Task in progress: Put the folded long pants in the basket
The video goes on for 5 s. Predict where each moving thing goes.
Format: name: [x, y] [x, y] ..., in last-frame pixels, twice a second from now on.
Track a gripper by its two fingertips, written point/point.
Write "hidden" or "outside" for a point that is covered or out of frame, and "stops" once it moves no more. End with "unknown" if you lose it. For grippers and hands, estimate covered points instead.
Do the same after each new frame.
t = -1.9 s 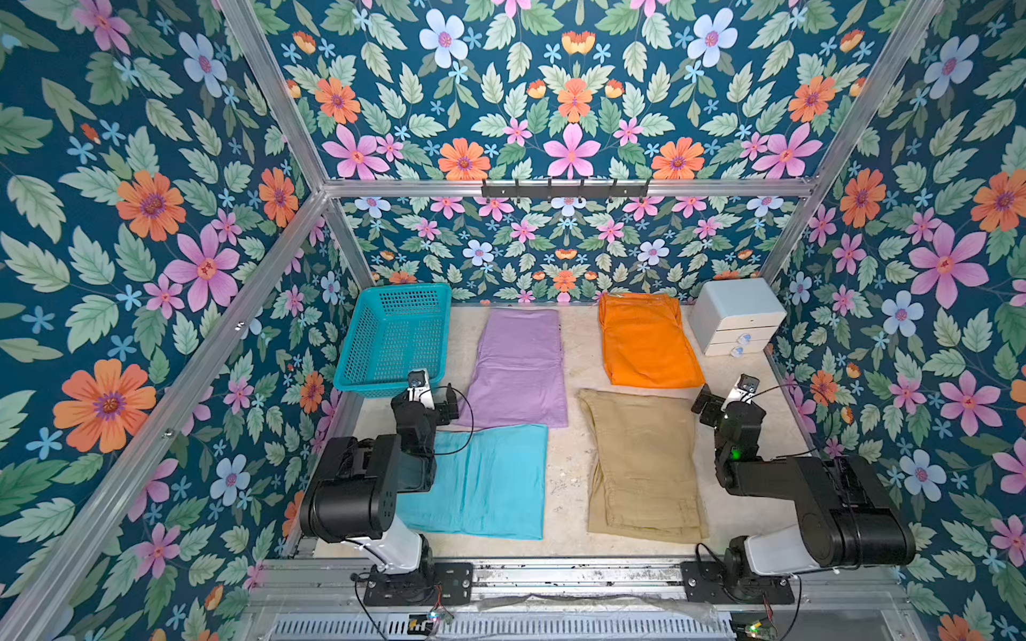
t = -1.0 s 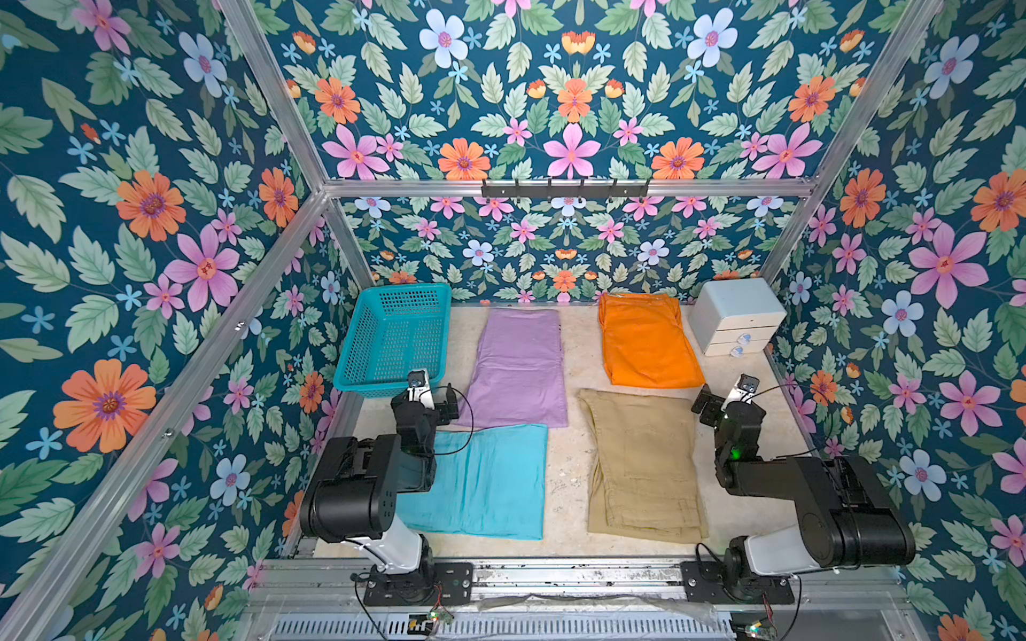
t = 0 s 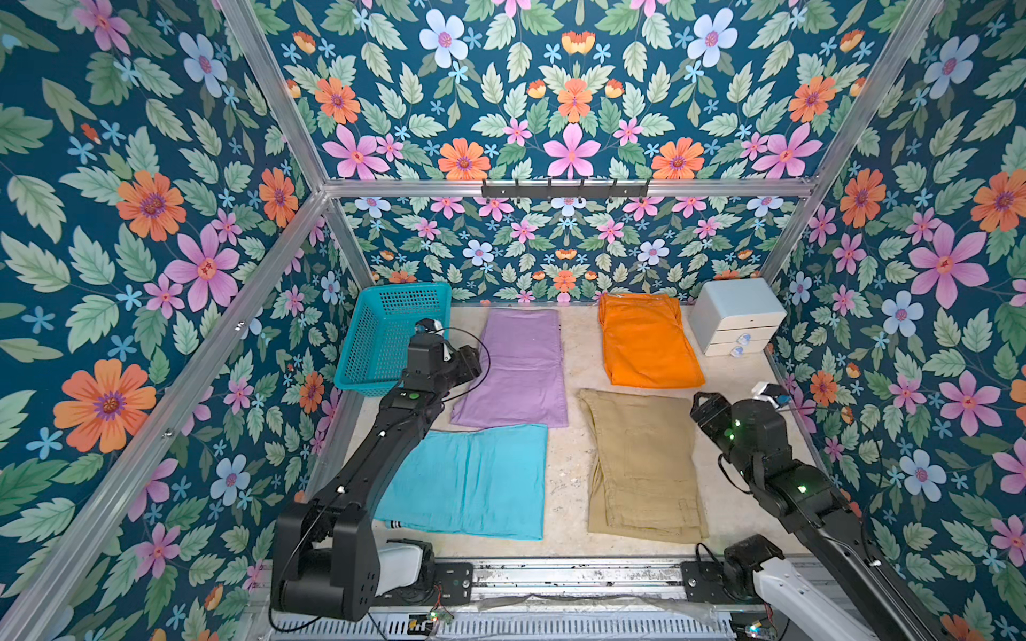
folded khaki pants: [644, 463] [644, 463] [644, 463] [644, 463] [646, 444] [661, 443] [667, 442] [647, 437] [627, 433] [610, 441] [595, 457]
left gripper: [476, 354]/[478, 369] [490, 372]/[491, 386] [503, 389]/[503, 404] [507, 393]/[507, 407] [513, 394]/[513, 409] [564, 375]/[562, 390] [599, 371]/[596, 383] [584, 386]/[580, 397] [569, 401]/[564, 411] [552, 423]/[547, 432] [534, 448]/[529, 458]
right gripper: [693, 413]/[701, 396] [657, 467]/[672, 445] [622, 521]/[643, 495] [627, 526]/[648, 502] [664, 494]/[667, 478] [695, 476]/[697, 461] [711, 464]/[713, 450] [694, 457]/[697, 445] [677, 450]/[681, 440] [663, 455]/[670, 443] [652, 468]/[662, 453]

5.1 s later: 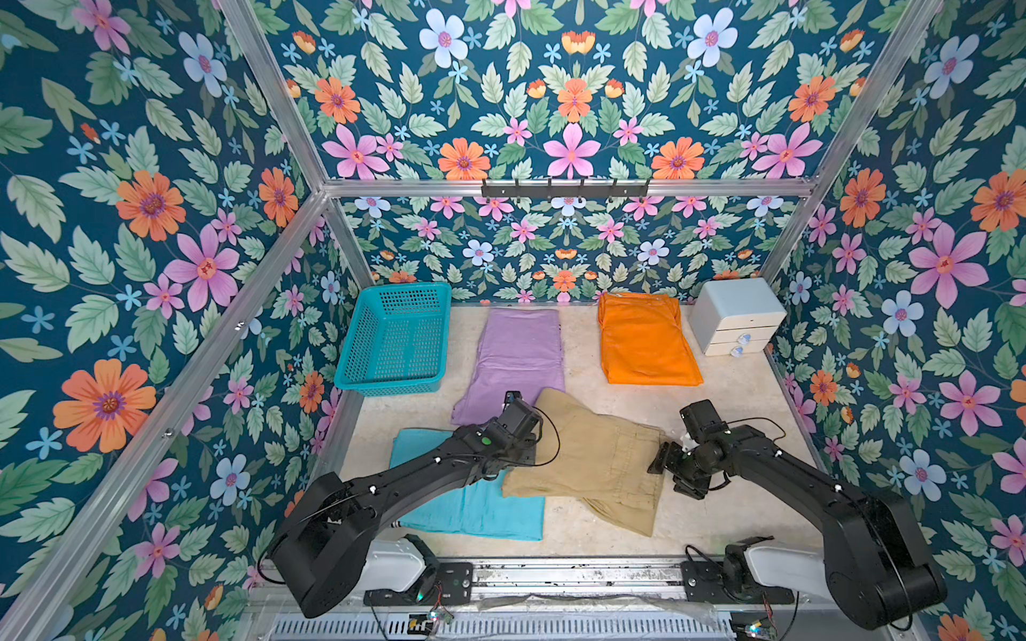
folded khaki pants: [592, 460] [588, 458] [595, 458] [595, 458] [595, 458] [596, 454] [557, 395] [489, 360] [470, 356] [489, 373] [483, 381]
teal plastic basket: [396, 337] [396, 337] [396, 337] [396, 337] [396, 337] [396, 337] [396, 337] [396, 337] [400, 339] [420, 353] [425, 357]
left gripper: [531, 454]/[526, 463] [529, 434]/[524, 442] [539, 437]/[534, 445] [543, 429]/[539, 439] [539, 439]/[534, 447] [542, 428]/[537, 436] [510, 376]/[506, 384] [447, 339]/[443, 347] [435, 332]/[430, 340] [444, 350]/[437, 360] [439, 351]/[432, 363]
right gripper: [649, 471]/[661, 455] [638, 473]/[648, 465] [646, 471]/[654, 463] [646, 471]/[654, 463] [646, 471]/[654, 463] [649, 467]/[657, 459] [616, 403]/[622, 395] [541, 362]/[547, 353] [522, 359]/[528, 351] [543, 375]/[548, 367] [534, 381]/[540, 373]

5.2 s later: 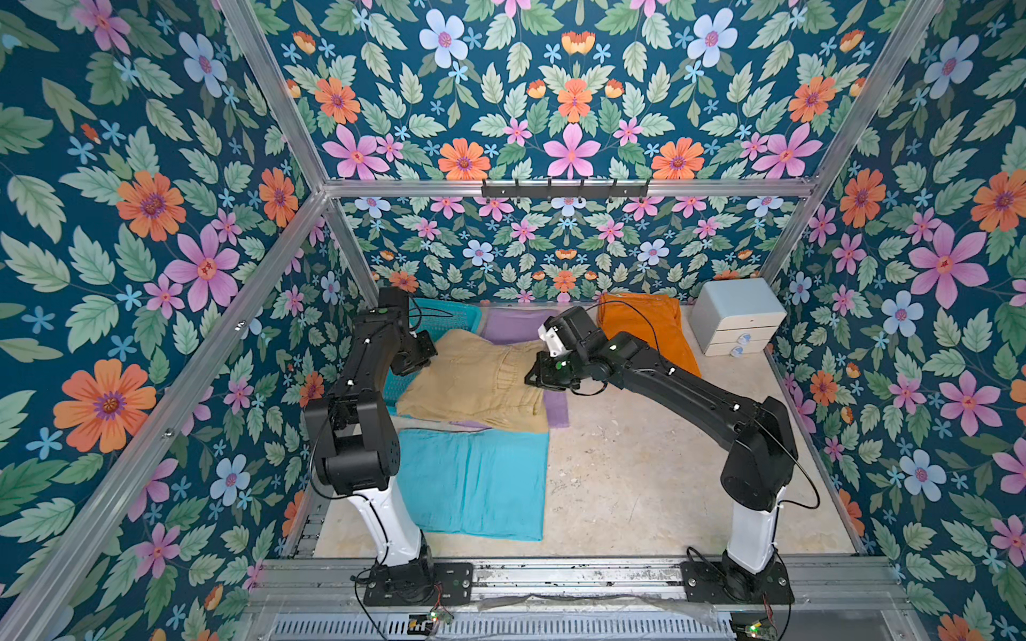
folded khaki pants: [476, 383] [492, 382] [526, 361] [525, 351] [469, 353] [447, 348] [457, 348] [481, 347] stops
folded lilac pants: [518, 369] [519, 369] [535, 364] [553, 359] [553, 359] [553, 359] [564, 356] [580, 353] stops
teal plastic basket: [425, 357] [432, 349] [459, 340] [465, 343] [455, 348] [455, 350] [472, 353] [498, 354] [491, 363] stops
left gripper: [434, 349]/[428, 361] [452, 373]/[441, 383] [485, 355]/[475, 365] [484, 332]/[474, 342] [442, 315]/[437, 323] [433, 311]/[427, 317] [438, 318]/[431, 325] [443, 327]/[437, 333] [445, 327]/[439, 333] [465, 319]/[458, 326] [477, 313]/[470, 321]
right gripper: [526, 381]/[532, 373] [534, 376]/[540, 368] [564, 349]/[571, 341] [566, 342]/[572, 334] [508, 361]/[515, 353] [473, 375]/[479, 367] [492, 373]/[498, 365] [529, 357]/[535, 349] [516, 379]/[522, 371] [503, 386]/[509, 378] [482, 393]/[488, 385]

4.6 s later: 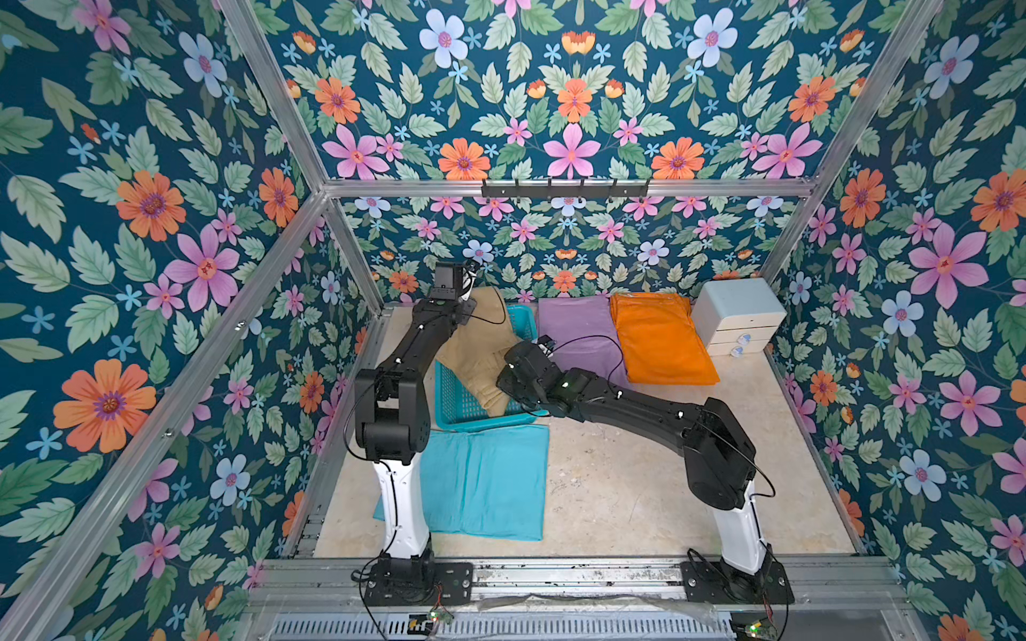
folded khaki pants: [484, 351] [478, 353] [492, 361] [492, 369] [492, 369] [484, 361] [479, 353] [484, 355] [479, 355] [470, 364] [464, 371]
teal plastic basket: [489, 365] [489, 365] [492, 365] [492, 365] [492, 365] [480, 358] [472, 349] [479, 352] [479, 350] [467, 359] [456, 366]
left gripper: [470, 316]/[463, 322] [479, 312]/[473, 320] [500, 324]/[491, 333] [500, 308]/[489, 317] [485, 284]/[477, 299] [473, 321]/[467, 336] [467, 369]/[462, 382] [457, 383]/[452, 394] [446, 366]/[440, 378] [441, 376]/[431, 389] [453, 398]/[438, 415]
right gripper: [497, 386]/[503, 378] [476, 396]/[483, 388] [487, 399]/[494, 391] [481, 396]/[487, 388] [512, 411]/[521, 397] [516, 394]/[524, 382] [523, 370]/[528, 359] [537, 364]/[543, 347] [528, 395]/[535, 376] [520, 384]/[528, 366] [518, 347]/[531, 331]

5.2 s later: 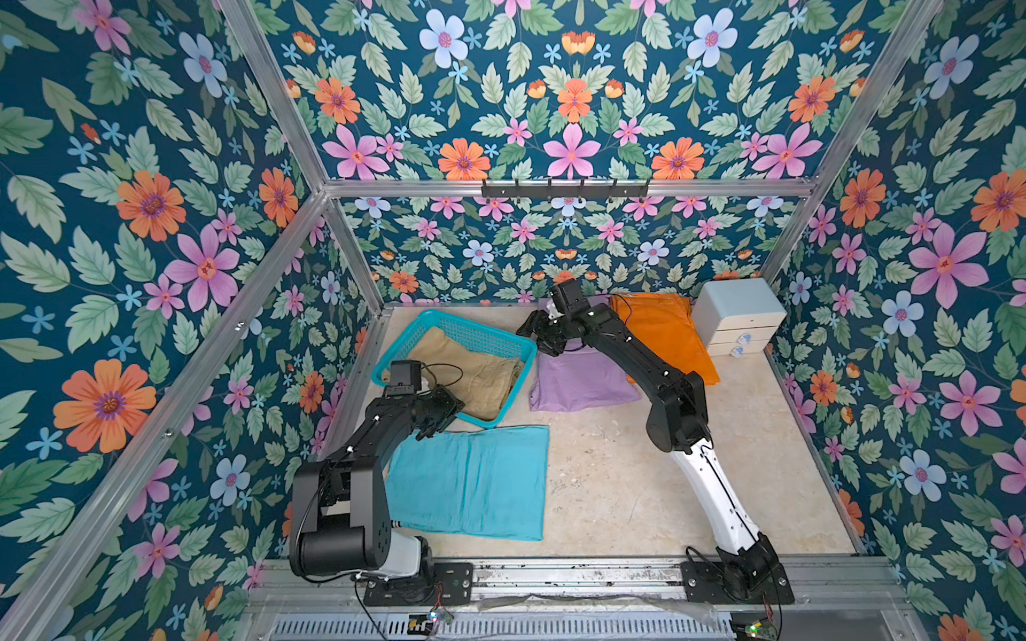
folded khaki pants: [462, 372] [465, 359] [462, 350] stops
folded orange pants: [662, 340] [662, 340] [662, 340] [662, 340] [662, 340] [662, 349] [663, 396] [651, 435] [643, 449] stops
folded lilac pants: [580, 353] [580, 353] [580, 353] [580, 353] [580, 353] [578, 355] [566, 368] stops
teal plastic basket: [454, 367] [462, 353] [456, 345] stops
left gripper: [462, 405]/[444, 423] [458, 391]/[445, 413] [470, 371]/[458, 397] [484, 371]/[470, 395] [483, 377]/[472, 397] [488, 381]/[478, 400] [506, 396]/[494, 413] [519, 403]/[505, 420] [524, 417]/[509, 433] [526, 433]/[511, 447] [526, 435]/[513, 449]
right gripper: [518, 333]/[534, 319] [555, 342]/[571, 327] [584, 368]/[599, 352] [637, 365]/[651, 350] [660, 376]/[668, 363] [670, 393]/[677, 381] [677, 449]/[686, 435] [633, 452]/[647, 434] [632, 392]/[646, 372] [649, 365]/[657, 345] [642, 378]/[653, 359]

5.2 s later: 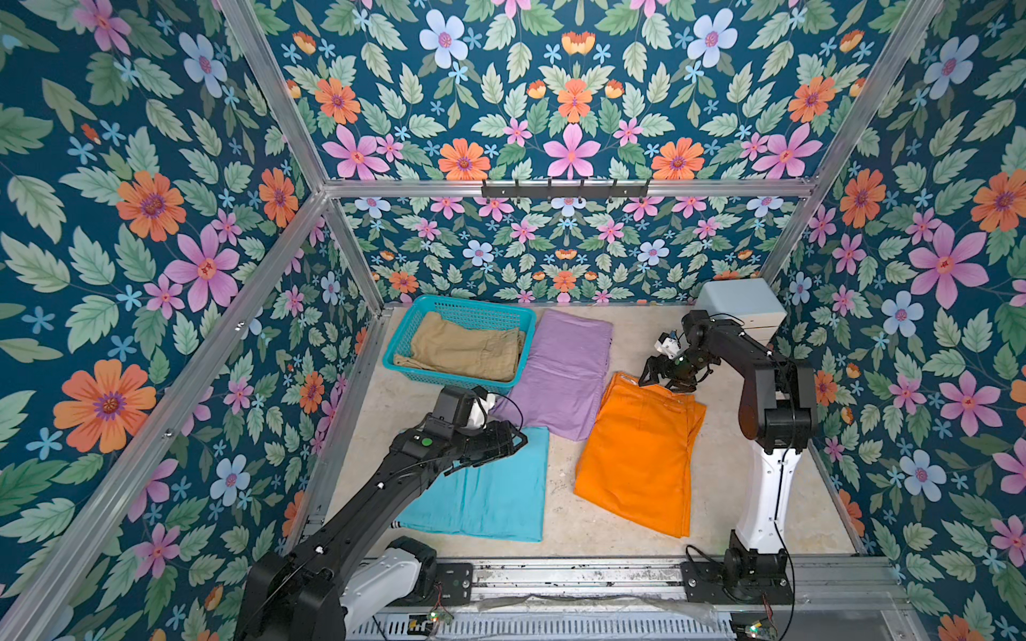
folded orange pants: [643, 452] [639, 465] [652, 463] [676, 460] [656, 472] [646, 467] [631, 464] [619, 462] [614, 443] [559, 383] [484, 335]
left gripper: [526, 436]/[513, 450] [524, 439]/[511, 454] [527, 443]/[514, 457] [548, 451]/[537, 466] [576, 467]/[566, 479] [578, 459]/[571, 469] [570, 452]/[564, 461] [564, 450]/[558, 458] [560, 429]/[554, 437] [512, 368]/[505, 376] [447, 319]/[441, 327]
right gripper: [640, 383]/[651, 365] [651, 400]/[661, 384] [687, 412]/[691, 398] [731, 432]/[727, 416] [715, 457]/[710, 440] [701, 454]/[705, 439] [683, 457]/[693, 444] [672, 463]/[683, 452] [670, 450]/[679, 441] [618, 389]/[627, 381] [543, 335]/[551, 327]

